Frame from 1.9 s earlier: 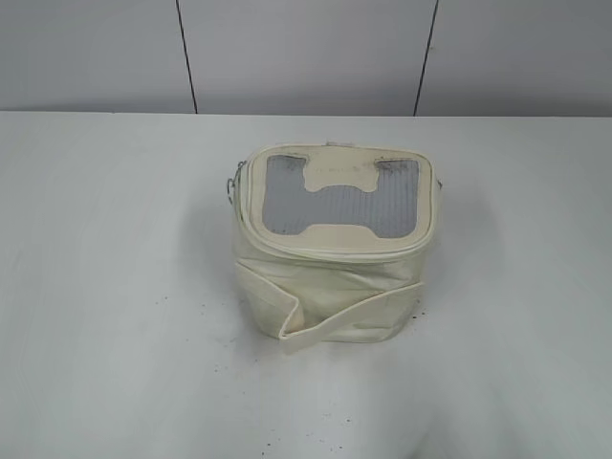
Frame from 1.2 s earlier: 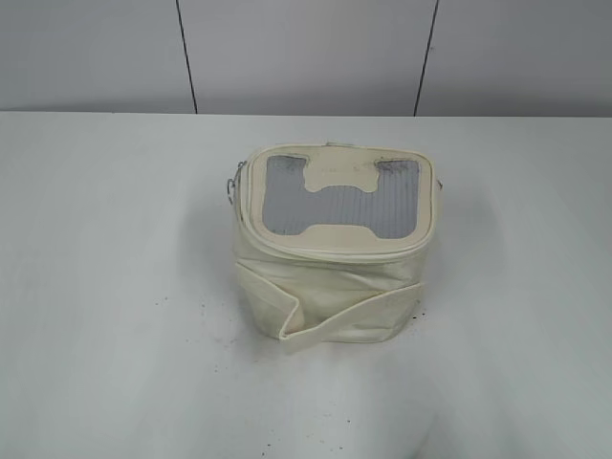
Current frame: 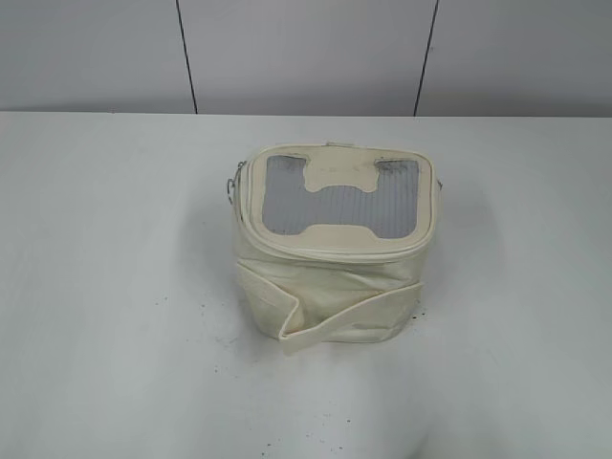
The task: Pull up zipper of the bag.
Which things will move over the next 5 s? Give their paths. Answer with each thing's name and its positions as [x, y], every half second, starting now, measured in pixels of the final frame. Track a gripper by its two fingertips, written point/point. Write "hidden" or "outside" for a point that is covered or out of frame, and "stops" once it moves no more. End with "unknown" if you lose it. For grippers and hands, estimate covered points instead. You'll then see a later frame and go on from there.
left gripper: outside outside [16, 175]/[16, 149] [93, 175]/[97, 153] [170, 176]/[178, 158] [188, 182]/[197, 165] [188, 189]/[197, 173] [191, 194]/[200, 180] [206, 191]/[214, 178] [221, 188]/[228, 177] [227, 194]/[233, 184]
right gripper: outside outside outside outside [303, 113]/[317, 125] [299, 123]/[313, 135] [295, 137]/[307, 148] [291, 148]/[303, 159] stops

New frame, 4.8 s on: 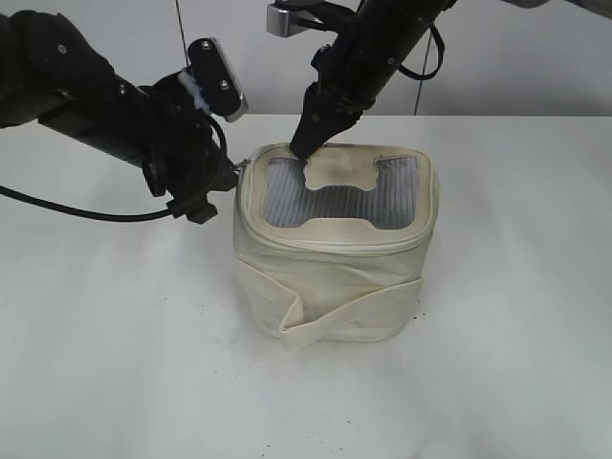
cream fabric bag with mesh lid: [335, 245] [335, 245] [335, 245] [339, 244] [345, 243] stops
metal zipper pull with ring: [232, 173] [228, 187] [223, 202] hidden hidden hidden hidden hidden [385, 271] stops
left gripper: [230, 186]/[236, 176] [222, 206]/[229, 195] [213, 226]/[223, 215] [244, 260]/[258, 246] [303, 302]/[321, 285] [365, 292]/[381, 269] [423, 242]/[433, 214] [457, 226]/[465, 197] [434, 251]/[452, 221] [359, 176]/[372, 154] [350, 137]/[359, 120]
right gripper: [291, 148]/[303, 159] [291, 149]/[303, 159] [291, 149]/[303, 160] [292, 149]/[305, 160] [295, 150]/[307, 160] [298, 150]/[310, 161] [299, 150]/[312, 161] [299, 150]/[312, 161] [303, 148]/[315, 159] [332, 118]/[344, 128] [400, 98]/[410, 109]

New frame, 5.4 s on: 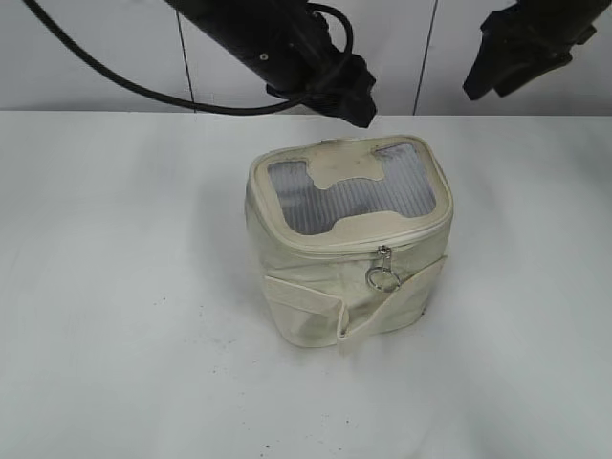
cream fabric bag with mesh lid: [349, 241] [349, 241] [354, 249] [360, 262] [362, 260] [362, 259] stops
metal zipper pull with ring: [383, 272] [383, 272] [381, 295] [361, 328] [368, 315] [372, 312] [376, 310] [383, 307] stops
left gripper: [365, 126]/[374, 113] [388, 155]/[398, 143] [387, 173]/[397, 162] [401, 189]/[413, 177] [403, 185]/[414, 174] [403, 185]/[414, 173] [404, 183]/[415, 171] stops
right gripper: [465, 88]/[473, 99] [490, 151]/[502, 165] [500, 235]/[513, 251] [488, 249]/[499, 267] [465, 224]/[470, 247] [464, 207]/[468, 234] [478, 231]/[486, 252] [471, 268]/[484, 288] [462, 301]/[476, 321] [532, 240]/[541, 260] [480, 244]/[486, 264]

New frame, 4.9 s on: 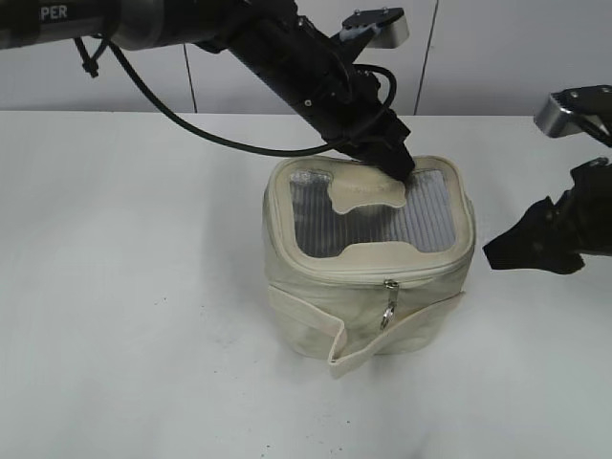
cream fabric bag with mesh lid: [366, 257] [365, 257] [366, 257] [365, 257] [357, 256] [351, 257] [352, 258] [355, 259] stops
metal zipper pull with ring: [388, 305] [387, 304] [389, 305] [387, 303] [371, 294] [334, 289] [332, 296] [339, 305] stops
metal zipper pull with ring: hidden hidden [479, 233] [488, 269] [411, 285] [363, 291] [365, 302] [364, 307] [360, 308] stops
left gripper: [404, 180]/[414, 167] [403, 180]/[413, 167] [403, 180]/[414, 167] [403, 180]/[413, 167] [399, 182]/[410, 170] [397, 183]/[407, 171] [398, 184]/[409, 171] [398, 177]/[409, 166] [311, 124]/[326, 113] [167, 57]/[184, 40] outside
right gripper: [484, 249]/[492, 268] [469, 231]/[470, 256] [474, 232]/[474, 257] [477, 276]/[490, 297] [400, 300]/[414, 322] [348, 300]/[359, 323] [333, 284]/[352, 327] [389, 255]/[402, 282] [544, 251]/[557, 274] outside outside

